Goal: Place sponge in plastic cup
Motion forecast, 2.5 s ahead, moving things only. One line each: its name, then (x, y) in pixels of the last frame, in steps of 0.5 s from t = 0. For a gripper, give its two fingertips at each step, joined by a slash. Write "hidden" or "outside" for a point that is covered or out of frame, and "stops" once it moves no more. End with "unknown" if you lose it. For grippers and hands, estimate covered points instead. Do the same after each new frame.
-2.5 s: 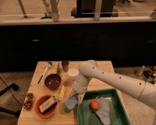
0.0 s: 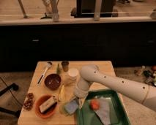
blue sponge: (71, 107) (69, 107) (67, 106) stops
robot's right gripper: (74, 105)/(73, 105) (72, 105)/(71, 105) (69, 105)/(68, 104) (69, 106)/(67, 104) (74, 108)/(62, 102) (76, 109)/(60, 100)

